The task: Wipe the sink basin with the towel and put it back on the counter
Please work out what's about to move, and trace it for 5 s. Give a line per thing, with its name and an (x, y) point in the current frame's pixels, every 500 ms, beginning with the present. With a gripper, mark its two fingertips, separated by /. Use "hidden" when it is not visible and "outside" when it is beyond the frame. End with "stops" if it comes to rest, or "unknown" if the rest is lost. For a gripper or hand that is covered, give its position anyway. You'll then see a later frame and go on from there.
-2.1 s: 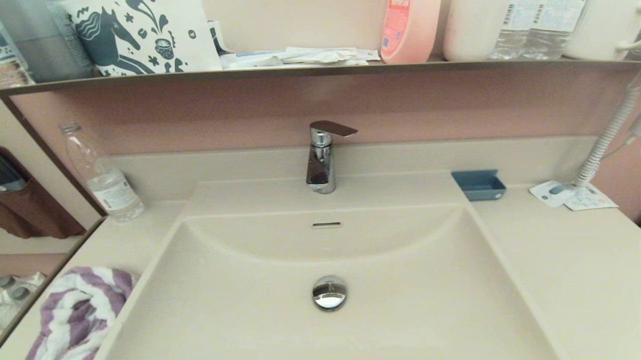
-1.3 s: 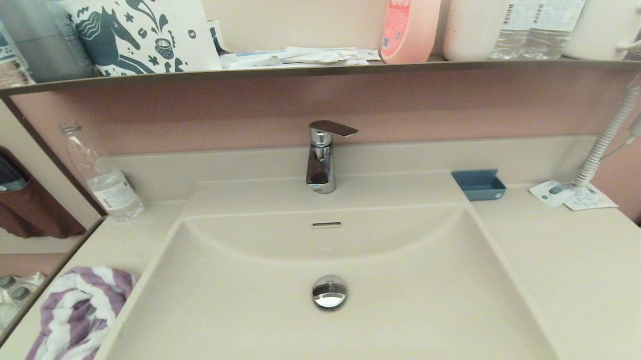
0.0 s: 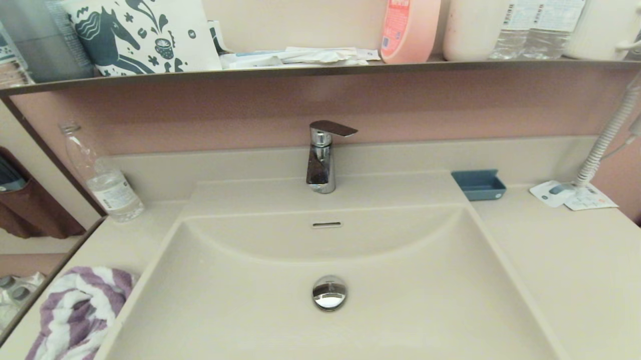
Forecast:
robot's right gripper: outside (502, 175)/(503, 175) (375, 138)/(376, 138) (340, 149)/(340, 149) (333, 130)/(334, 130) (334, 115)/(335, 115) (342, 140)/(343, 140) (338, 95)/(339, 95) (332, 91)/(333, 91) (331, 114)/(332, 114) (342, 125)/(343, 124)

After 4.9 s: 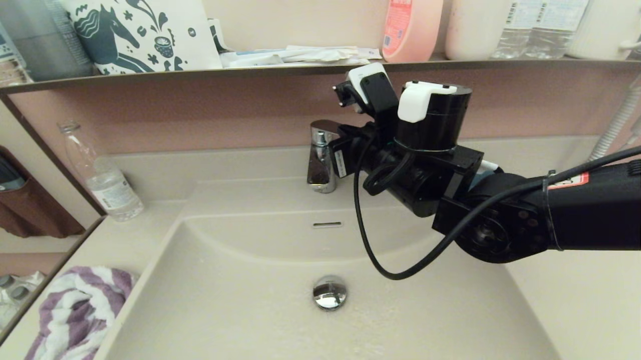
robot's left gripper: outside outside outside outside outside outside outside outside outside (43, 306)/(45, 306) (47, 294)/(48, 294)
robot's right gripper: (341, 129)/(342, 128) (390, 129)/(391, 129) (590, 117)/(591, 117) outside outside outside outside stops

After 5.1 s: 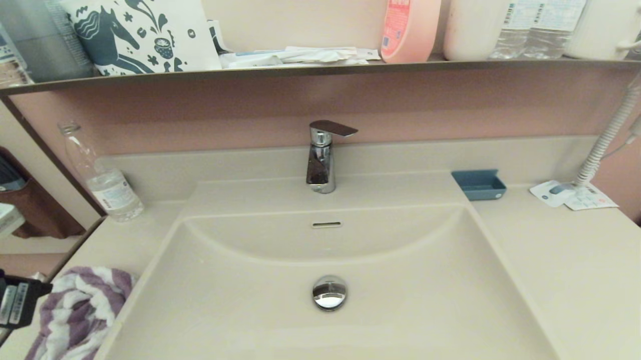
purple and white striped towel: (82, 315) (82, 315) (82, 315) (82, 315) (82, 315) (82, 315) (80, 314) (76, 310) (83, 290) (96, 262) (88, 208)
robot's left gripper: (47, 291)/(48, 291) (52, 290)/(53, 290) (32, 308)/(32, 308) (27, 298)/(45, 305) (37, 290)/(61, 300) (66, 303)/(87, 312) (81, 310)/(92, 315) (76, 302)/(77, 303) (90, 262)/(91, 262) (111, 207)/(112, 207) (61, 147)/(63, 146)

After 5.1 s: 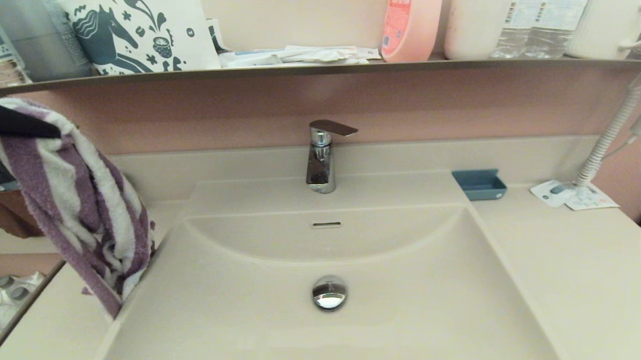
purple and white striped towel: (86, 201) (88, 173) (137, 157) (185, 253) (220, 290) (222, 291) (223, 292) (226, 293) (231, 296) (237, 299) (239, 301)
robot's left gripper: (56, 139)/(58, 138) (36, 78)/(38, 77) (69, 17)/(70, 16) (157, 170)/(159, 169) (200, 235)/(201, 235) (208, 242)/(209, 242) (197, 244)/(198, 244) (212, 254)/(213, 253) (219, 261)/(221, 261) (216, 238)/(217, 238) (196, 248)/(198, 248)

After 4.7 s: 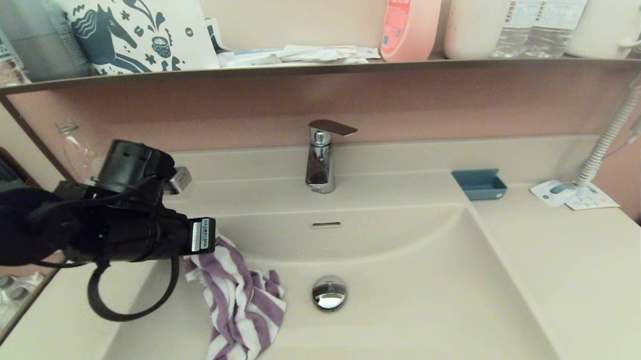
purple and white striped towel: (239, 300) (238, 302) (239, 302) (249, 308) (266, 316) (278, 317) (279, 320) (285, 318) (300, 313) (316, 309) (317, 317)
robot's left gripper: (205, 241)/(207, 241) (191, 248)/(193, 248) (198, 244)/(200, 244) (221, 256)/(222, 256) (254, 259)/(255, 260) (296, 254)/(297, 254) (319, 268)/(321, 267) (344, 259)/(345, 259) (364, 262)/(365, 262) (389, 259)/(390, 258) (376, 306)/(378, 306)

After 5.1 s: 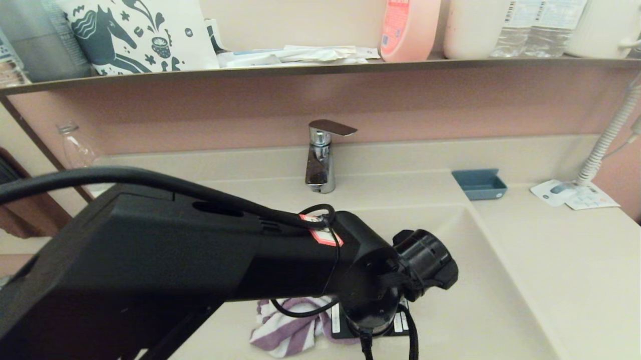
purple and white striped towel: (316, 320) (297, 327) (272, 318) (255, 315) (251, 313) (261, 299) (279, 287) (297, 284) (316, 281) (335, 288) (354, 301)
robot's left gripper: (368, 322)/(369, 322) outside outside outside outside (197, 326)/(199, 326) (236, 293)/(237, 294) (274, 275)/(275, 276) (303, 266)/(305, 266) (337, 269)/(338, 269) (353, 299)/(354, 300)

